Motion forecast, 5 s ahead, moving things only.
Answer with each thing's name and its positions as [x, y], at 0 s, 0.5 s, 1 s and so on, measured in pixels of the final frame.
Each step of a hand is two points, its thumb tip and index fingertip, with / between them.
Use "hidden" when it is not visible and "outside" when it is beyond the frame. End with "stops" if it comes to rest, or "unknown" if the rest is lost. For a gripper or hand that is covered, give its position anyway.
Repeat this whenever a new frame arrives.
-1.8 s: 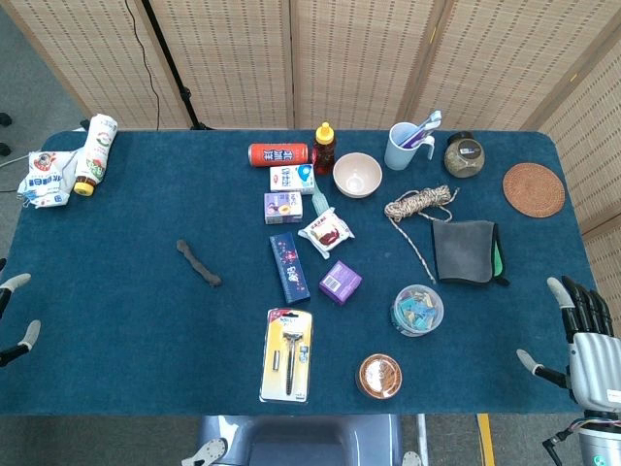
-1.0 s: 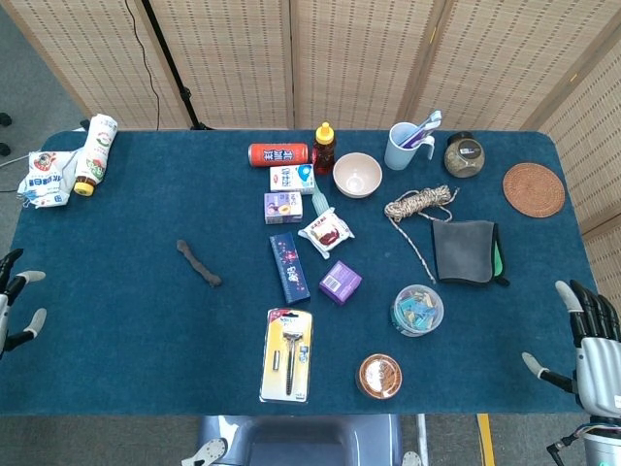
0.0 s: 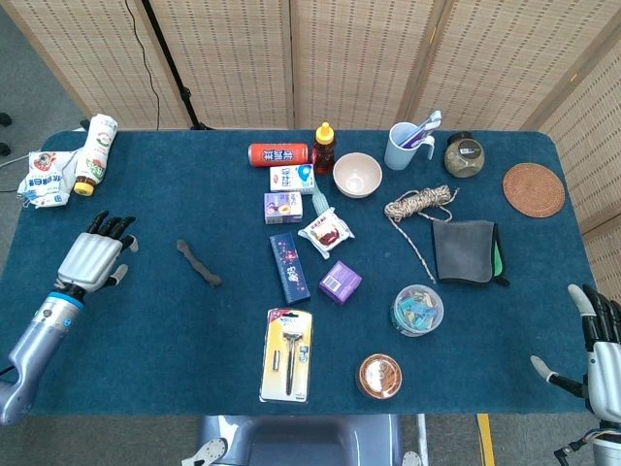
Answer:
dark gray clay strip: [198, 264] [198, 264] [198, 264] [198, 264] [197, 265] [196, 265] [197, 264] [193, 261] [195, 257] [210, 249] [234, 240]
left hand: [126, 266]/[136, 249] [158, 260]/[168, 245] [179, 256]/[188, 243] [186, 255]/[193, 245] [186, 255]/[193, 247] [187, 255]/[192, 248] [186, 253]/[191, 247] [182, 250]/[187, 244] [182, 245]/[187, 239] [197, 235]/[203, 229] [221, 224]/[227, 219]
right hand: [532, 357]/[570, 285] [542, 359]/[583, 288] [552, 362]/[598, 292] [556, 363]/[605, 295] [559, 364]/[608, 296] [560, 365]/[609, 296] [559, 364]/[607, 295] [541, 351]/[581, 282] [506, 331]/[529, 271] [456, 309]/[465, 262] [403, 292]/[405, 254]

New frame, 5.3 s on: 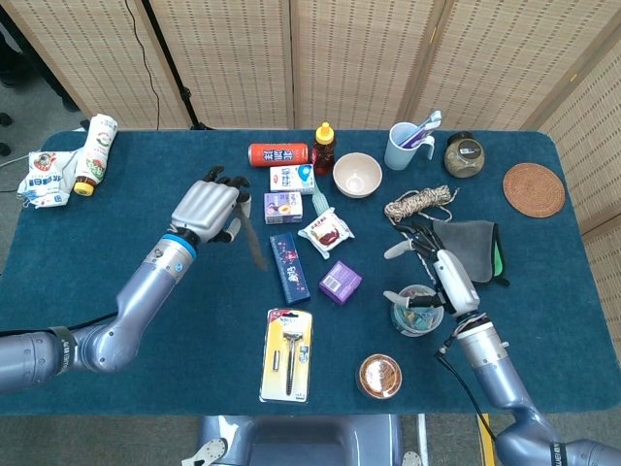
dark gray clay strip: [251, 238] [279, 241] [298, 243] [310, 245] [317, 249] [322, 253] [329, 256] [334, 259] [337, 258] stops
left hand: [239, 219]/[245, 215] [267, 221]/[274, 216] [288, 223]/[295, 217] [303, 226]/[310, 219] [311, 230]/[319, 222] [318, 234]/[326, 226] [327, 239]/[337, 232] [335, 243]/[344, 236] stops
right hand: [384, 293]/[385, 256] [376, 288]/[378, 255] [366, 281]/[368, 266] [354, 285]/[353, 270] [347, 287]/[346, 270] [342, 289]/[342, 272] [337, 289]/[337, 274] [335, 290]/[337, 276] [331, 287]/[336, 275] stops

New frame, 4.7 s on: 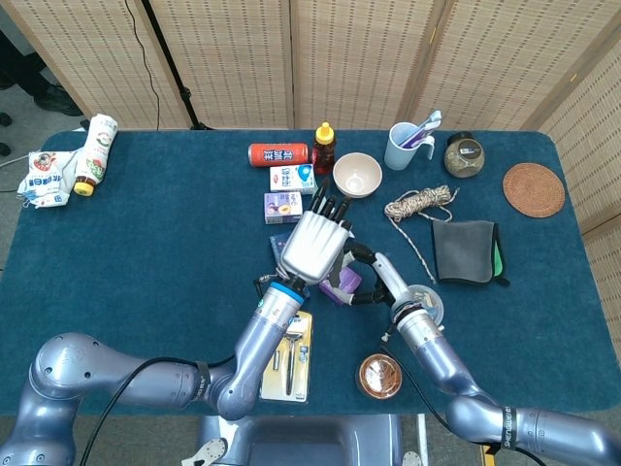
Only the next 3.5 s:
left hand: [338, 242]/[347, 234] [338, 242]/[347, 234] [339, 244]/[349, 235] [337, 242]/[349, 229] [332, 238]/[345, 220] [319, 228]/[337, 204] [301, 211]/[317, 182] [281, 207]/[297, 176]
right hand: [329, 285]/[336, 274] [332, 284]/[337, 273] [338, 281]/[339, 274] [338, 283]/[340, 276] [339, 286]/[340, 279] [340, 290]/[340, 282] [343, 295]/[342, 285] [350, 294]/[347, 289]

